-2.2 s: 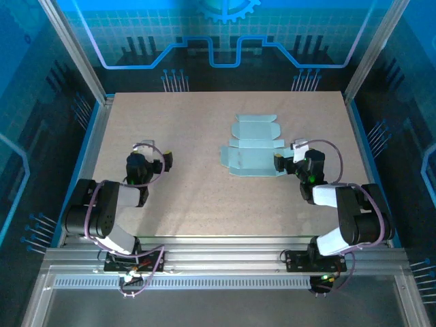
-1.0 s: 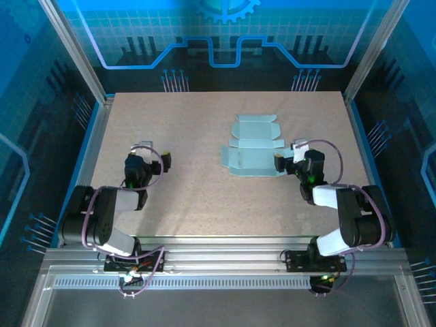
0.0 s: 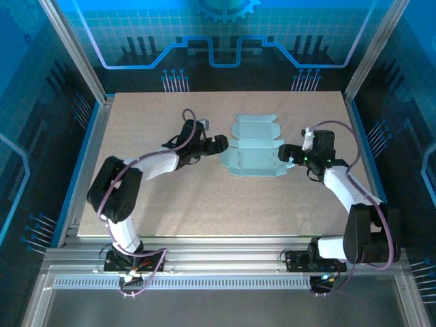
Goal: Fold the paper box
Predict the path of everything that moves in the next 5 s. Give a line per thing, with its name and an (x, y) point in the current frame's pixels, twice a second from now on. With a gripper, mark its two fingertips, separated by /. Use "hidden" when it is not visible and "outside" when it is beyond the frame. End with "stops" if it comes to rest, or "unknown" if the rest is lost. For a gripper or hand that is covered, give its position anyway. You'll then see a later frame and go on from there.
light blue paper box: (257, 149) (257, 148) (254, 147) (243, 146) (245, 146) (244, 145) (245, 145) (247, 147) (242, 148) (242, 151) (242, 152)
robot's left gripper: (207, 147)/(224, 143) (220, 154)/(229, 150) (224, 154)/(224, 154) (215, 160)/(215, 160) (219, 161)/(219, 161) (219, 161)/(219, 161) (202, 160)/(217, 150) (185, 150)/(202, 140) (188, 147)/(206, 139) (199, 148)/(217, 142) (215, 154)/(223, 152)
robot's right gripper: (282, 151)/(303, 154) (282, 152)/(303, 156) (283, 150)/(303, 155) (280, 158)/(289, 168) (259, 164)/(265, 173) (258, 165)/(259, 167) (263, 163)/(263, 163) (272, 160)/(272, 161) (272, 154)/(272, 154) (268, 155)/(274, 157) (267, 161)/(272, 165)

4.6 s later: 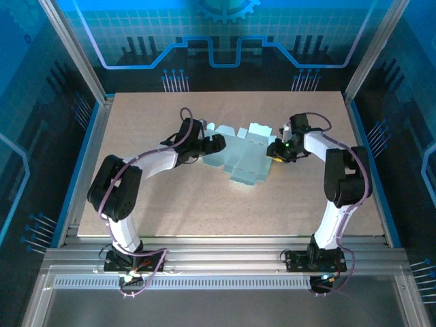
robot's left gripper: (205, 148)/(222, 143) (216, 157)/(221, 156) (218, 158)/(222, 157) (221, 160)/(225, 159) stops
robot's right gripper: (267, 156)/(274, 158) (266, 160)/(270, 163) (263, 156)/(265, 158) (267, 156)/(267, 156) (268, 155)/(269, 155) (265, 154)/(272, 153) (268, 157)/(279, 159) (274, 158)/(274, 158) (269, 155)/(269, 155) (268, 155)/(268, 154) (268, 150)/(281, 149)

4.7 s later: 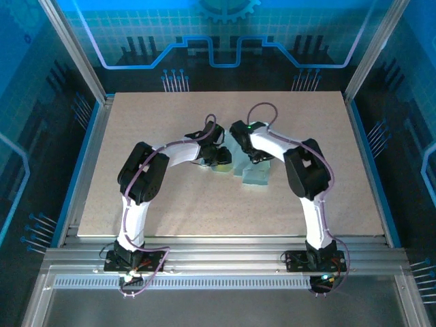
light blue paper box: (239, 152) (239, 152) (240, 152) (239, 154) (239, 157) (240, 160) (242, 161) (243, 162) (242, 159) (239, 158) (236, 157)
robot's right gripper: (268, 156)/(271, 156) (272, 141)/(284, 141) (267, 138)/(275, 139) (260, 137)/(265, 137) (262, 147)/(265, 146) (262, 154)/(263, 153) (271, 141)/(282, 141) (266, 179)/(276, 184) (267, 173)/(275, 180) (266, 173)/(272, 179) (268, 167)/(268, 167)

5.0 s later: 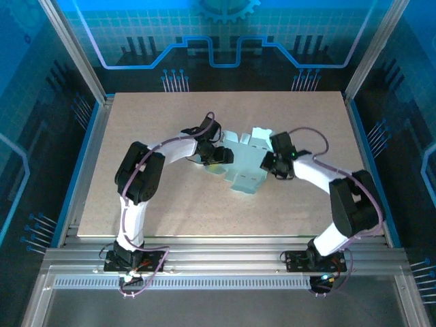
robot's left gripper: (217, 163)/(230, 162) (198, 141)/(215, 138) (215, 136)/(226, 136) (221, 143)/(227, 143) (222, 147)/(227, 147) (225, 146)/(229, 147) (229, 147)/(230, 147) (237, 154)/(238, 154) (219, 139)/(228, 142) (223, 142)/(233, 143) (220, 143)/(233, 144)
robot's right gripper: (268, 166)/(268, 166) (281, 144)/(282, 144) (268, 142)/(269, 141) (263, 136)/(263, 136) (265, 140)/(265, 139) stops

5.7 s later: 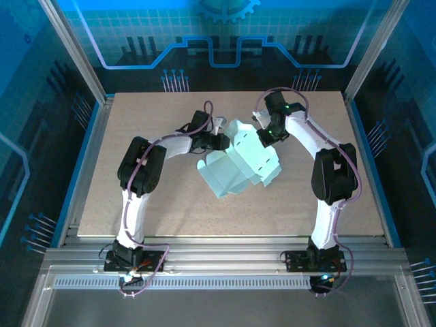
light blue paper box: (241, 159) (245, 167) (245, 166) (244, 164) (239, 159) (240, 160) (237, 165) (233, 172) stops
robot's left gripper: (226, 144)/(229, 144) (232, 153)/(232, 153) (237, 157)/(237, 158) (235, 154)/(236, 156) (226, 144)/(239, 151) (201, 135)/(217, 136) (211, 129)/(220, 135) (221, 132)/(225, 138) (231, 140)/(233, 143) stops
robot's right gripper: (264, 142)/(264, 141) (264, 144)/(265, 144) (265, 145)/(266, 145) (265, 145)/(266, 145) (263, 143)/(263, 142) (260, 141)/(260, 140) (255, 144)/(256, 144) (251, 148)/(252, 148) stops

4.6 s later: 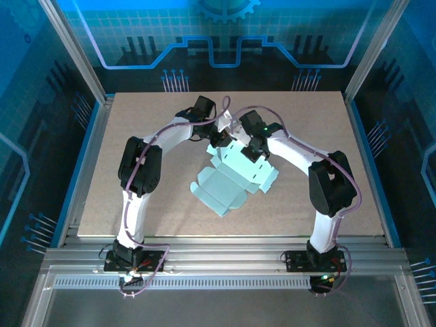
light blue paper box: (234, 175) (234, 175) (237, 181) (235, 177) (233, 171) (228, 163) (229, 162) (232, 164) (232, 162) (238, 168) (237, 171)
robot's left gripper: (230, 141)/(231, 142) (229, 142)/(229, 143) (226, 148)/(226, 149) (224, 149)/(224, 149) (229, 141)/(229, 141) (230, 136)/(230, 136) (229, 136)/(229, 136) (229, 137)/(229, 137) (228, 136)/(228, 136) (231, 139)/(231, 139) (229, 145)/(229, 146)
robot's right gripper: (252, 150)/(252, 150) (252, 151)/(253, 150) (250, 149)/(254, 145) (261, 135)/(270, 134) (249, 142)/(256, 145) (243, 143)/(248, 145) (246, 144)/(253, 145) (250, 147)/(257, 144) (255, 141)/(262, 141) (249, 142)/(255, 145) (247, 148)/(253, 151)

